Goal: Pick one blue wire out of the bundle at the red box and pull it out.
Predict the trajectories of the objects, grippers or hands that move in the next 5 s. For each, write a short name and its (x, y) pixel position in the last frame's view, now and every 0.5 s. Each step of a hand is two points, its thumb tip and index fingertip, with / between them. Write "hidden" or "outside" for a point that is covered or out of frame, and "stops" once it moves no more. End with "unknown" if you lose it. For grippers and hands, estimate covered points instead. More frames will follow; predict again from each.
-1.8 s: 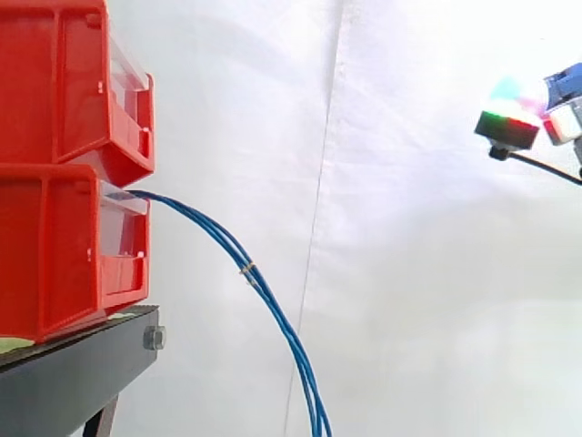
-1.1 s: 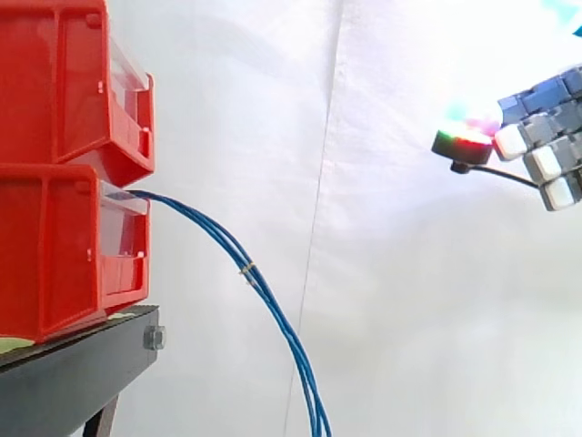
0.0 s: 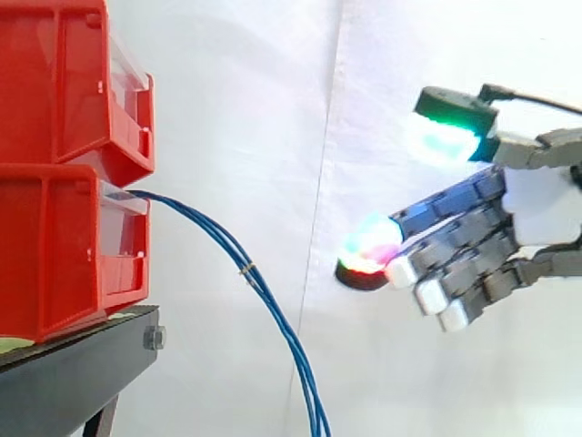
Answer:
bundle of blue wires: (258, 282) (258, 282) (258, 282) (258, 282) (258, 282) (258, 282) (258, 282) (258, 282) (261, 281) (293, 261) (315, 241)
five-fingered robot hand with glowing fingertips: (429, 138)/(362, 248) (376, 168)/(306, 277) (323, 198)/(251, 307) (269, 228)/(195, 337) (263, 239)/(192, 338) (271, 236)/(199, 333) (283, 234)/(210, 322) (289, 244)/(215, 311) (298, 230)/(220, 311) (302, 222)/(241, 273) (302, 209)/(253, 240)

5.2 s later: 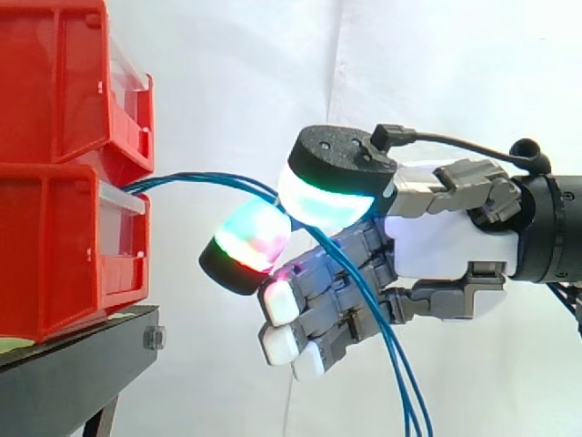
bundle of blue wires: (316, 236) (323, 234) (330, 225) (336, 216) (345, 204) (361, 182) (374, 161) (376, 146) (387, 138) (395, 137) (402, 137)
five-fingered robot hand with glowing fingertips: (303, 202)/(254, 235) (298, 191)/(256, 235) (307, 184)/(266, 225) (316, 177)/(276, 216) (326, 167)/(287, 204) (339, 144)/(301, 184) (354, 123)/(312, 163) (370, 109)/(314, 141) (365, 85)/(323, 140) (368, 85)/(330, 137) (372, 85)/(337, 134)

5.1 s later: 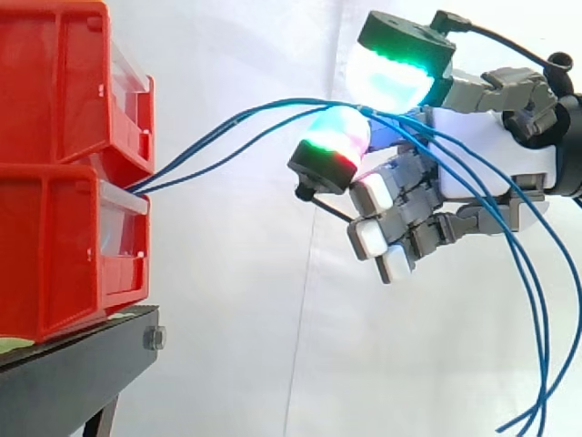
five-fingered robot hand with glowing fingertips: (373, 85)/(338, 133) (376, 93)/(342, 132) (369, 80)/(348, 129) (389, 96)/(346, 133) (373, 87)/(348, 131) (395, 106)/(345, 135) (362, 56)/(351, 134) (367, 86)/(360, 135) (374, 72)/(356, 135) (362, 58)/(357, 134) (362, 66)/(360, 132)

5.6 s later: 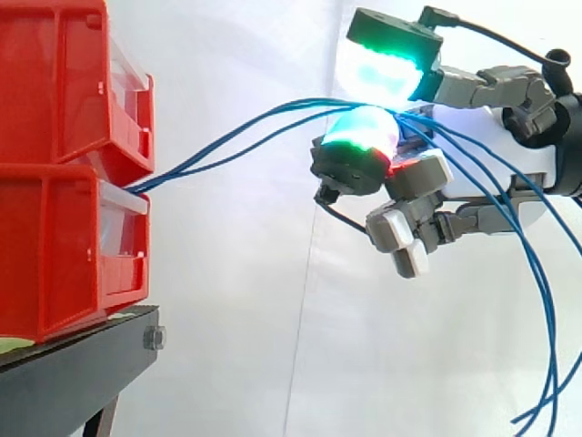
bundle of blue wires: (410, 132) (407, 128) (408, 127) (408, 128) (404, 124) (399, 119) (394, 114) (395, 112) (397, 111) stops
five-fingered robot hand with glowing fingertips: (363, 76)/(364, 130) (366, 66)/(361, 127) (363, 57)/(360, 127) (369, 52)/(361, 127) (369, 39)/(359, 124) (374, 58)/(355, 121) (380, 76)/(352, 117) (370, 74)/(354, 116) (360, 67)/(355, 114) (359, 62)/(354, 111) (357, 58)/(353, 108)

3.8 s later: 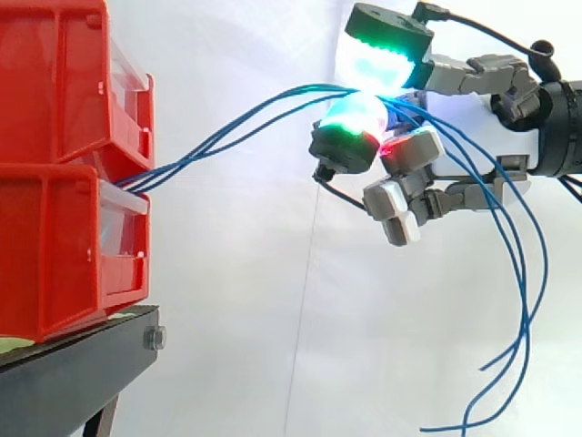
five-fingered robot hand with glowing fingertips: (361, 69)/(356, 116) (360, 64)/(355, 113) (358, 59)/(354, 110) (356, 55)/(353, 106) (361, 60)/(355, 110) (366, 66)/(355, 112) (361, 36)/(348, 113) (360, 66)/(352, 113) (375, 44)/(347, 113) (371, 57)/(349, 115) (367, 69)/(352, 116)

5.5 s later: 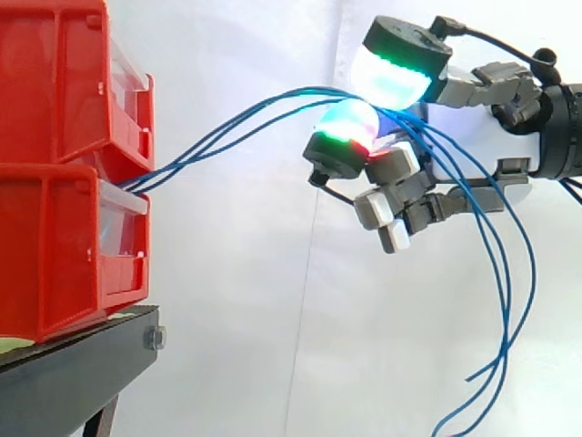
bundle of blue wires: (387, 119) (388, 119) (383, 121) (384, 123) (389, 126) (391, 126) (392, 130) (394, 134) (395, 134) (390, 132) (387, 131)
five-fingered robot hand with glowing fingertips: (375, 82)/(348, 123) (361, 78)/(352, 125) (360, 80)/(354, 128) (370, 83)/(351, 130) (379, 85)/(349, 132) (369, 85)/(358, 133) (380, 95)/(356, 135) (382, 98)/(356, 138) (370, 92)/(358, 139) (366, 91)/(354, 137) (363, 89)/(351, 136)

